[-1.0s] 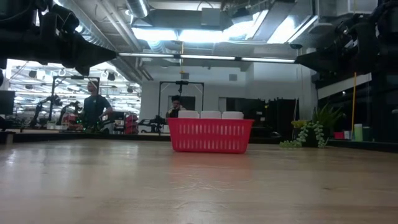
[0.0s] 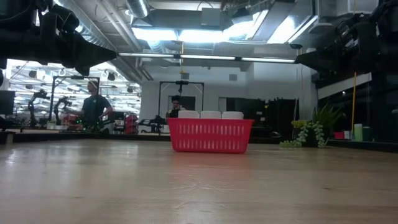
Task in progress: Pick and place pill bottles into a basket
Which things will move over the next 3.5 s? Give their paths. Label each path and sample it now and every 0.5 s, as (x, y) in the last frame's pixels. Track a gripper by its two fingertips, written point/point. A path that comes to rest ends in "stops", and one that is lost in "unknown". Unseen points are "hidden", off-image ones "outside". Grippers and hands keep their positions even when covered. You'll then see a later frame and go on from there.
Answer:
robot's right gripper: (298, 59)/(297, 59) (310, 34)/(310, 35) (337, 27)/(336, 28) (345, 23)/(344, 24) stops

